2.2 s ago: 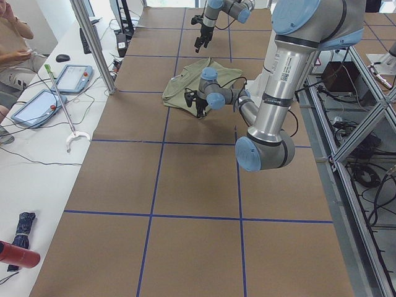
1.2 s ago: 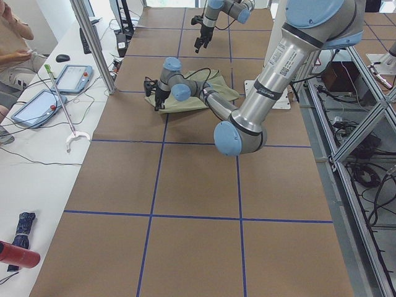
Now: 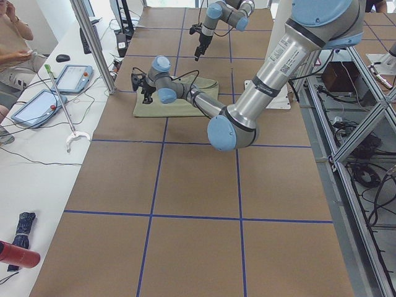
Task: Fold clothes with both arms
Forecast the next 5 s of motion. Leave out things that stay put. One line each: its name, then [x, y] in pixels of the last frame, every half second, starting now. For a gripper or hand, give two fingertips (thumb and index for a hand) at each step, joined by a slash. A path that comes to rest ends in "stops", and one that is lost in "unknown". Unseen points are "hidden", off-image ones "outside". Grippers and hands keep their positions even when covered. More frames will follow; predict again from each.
human hand on the left: [28, 53]/[32, 54] [27, 52]/[31, 54] [28, 52]/[32, 54] [29, 52]/[34, 54] [30, 50]/[34, 52] [21, 38]/[25, 37] [12, 25]/[15, 23] [16, 33]/[20, 32] [28, 51]/[32, 53] [33, 60]/[38, 64] outside
human hand on the right: [7, 11]/[9, 4] [22, 21]/[27, 20] [33, 31]/[39, 32] [41, 41]/[47, 43] [48, 49]/[53, 52] [46, 51]/[51, 54] [43, 53]/[48, 56] [43, 54]/[47, 57] [44, 54]/[45, 57] [43, 52]/[44, 55] [41, 48]/[44, 51]
robot's left gripper: [144, 103]/[143, 94] [155, 105]/[154, 95] [156, 110]/[155, 101] [157, 112]/[156, 103] [158, 111]/[157, 101] [158, 111]/[157, 101] [158, 109]/[157, 100] [159, 108]/[159, 99] [161, 107]/[160, 97] stops
robot's right gripper: [197, 61]/[203, 56] [206, 76]/[206, 68] [208, 85]/[207, 76] [210, 87]/[207, 78] [213, 89]/[210, 79] [214, 88]/[210, 78] [213, 79]/[209, 69] [216, 70]/[211, 61] [200, 78]/[196, 69] [186, 86]/[183, 76] [180, 79]/[177, 70]

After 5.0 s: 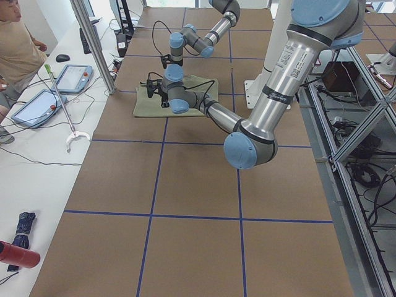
human hand on the left: outside outside [4, 84]/[7, 87] [3, 84]/[7, 87] [2, 83]/[5, 87] [10, 76]/[13, 80] [22, 65]/[27, 68] [31, 63]/[35, 64] [37, 64]/[41, 64] [40, 64]/[44, 63] [40, 63]/[45, 61]
human hand on the right: [41, 48]/[44, 51] [40, 48]/[43, 51] [39, 48]/[42, 51] [38, 48]/[42, 51] [38, 48]/[43, 50] [27, 38]/[30, 37] [9, 20]/[8, 16] [10, 17]/[7, 13] [20, 22]/[17, 19] [24, 24]/[22, 20] [24, 22]/[24, 17]
robot's left gripper: [163, 106]/[162, 96] [163, 105]/[162, 95] [166, 104]/[166, 95] [168, 103]/[167, 93] [167, 103]/[167, 93] [167, 103]/[167, 93] [167, 102]/[166, 93] [170, 102]/[169, 92] [197, 103]/[194, 94] [214, 113]/[210, 105] [220, 115]/[216, 108]
robot's right gripper: [181, 81]/[178, 72] [176, 70]/[172, 61] [180, 74]/[181, 65] [198, 78]/[204, 72] [206, 81]/[213, 78] [208, 82]/[215, 79] [211, 83]/[212, 82] [213, 82]/[213, 81] [215, 80]/[215, 80] [217, 81]/[217, 81] [217, 82]/[218, 82]

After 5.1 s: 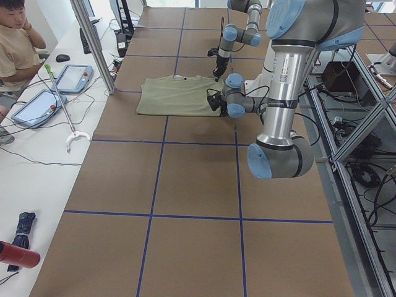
human hand on the right: [24, 22]/[24, 16] [22, 19]/[23, 12] [24, 17]/[24, 10] [25, 15]/[26, 9] [26, 20]/[25, 15] [26, 25]/[24, 21] [28, 28]/[26, 24] [30, 28]/[28, 24] [29, 29]/[28, 24] [27, 29]/[26, 25] [25, 30]/[24, 25]
robot's left gripper: [221, 116]/[217, 109] [222, 118]/[219, 111] [221, 113]/[221, 113] [225, 99]/[225, 99] [220, 78]/[220, 78] [191, 83]/[190, 83] [175, 95]/[175, 95] [152, 107]/[152, 106] [141, 115]/[140, 108] [145, 121]/[147, 114] [139, 148]/[143, 141]
robot's right gripper: [218, 82]/[218, 82] [218, 82]/[218, 82] [217, 82]/[218, 81] [219, 76]/[220, 76] [211, 62]/[212, 62] [183, 63]/[183, 63] [167, 72]/[168, 71] [157, 77]/[160, 76] [146, 67]/[154, 64] [156, 59]/[162, 55] [167, 37]/[169, 33]

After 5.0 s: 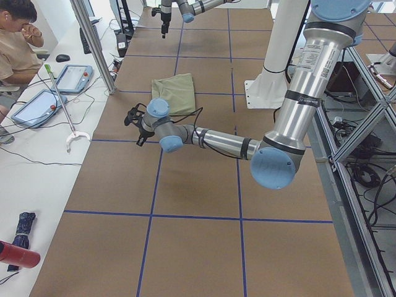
robot's left gripper: [140, 144]/[144, 138] [132, 171]/[138, 163] [148, 188]/[158, 172] [161, 191]/[171, 172] [162, 195]/[170, 176] [163, 185]/[172, 165] [165, 184]/[173, 164] [166, 189]/[173, 169] [164, 192]/[172, 172] [166, 202]/[172, 181] [165, 201]/[172, 181]
robot's right gripper: [166, 39]/[168, 34] [178, 23]/[179, 18] [188, 18]/[188, 12] [191, 18]/[191, 12] [192, 13]/[192, 8] stops

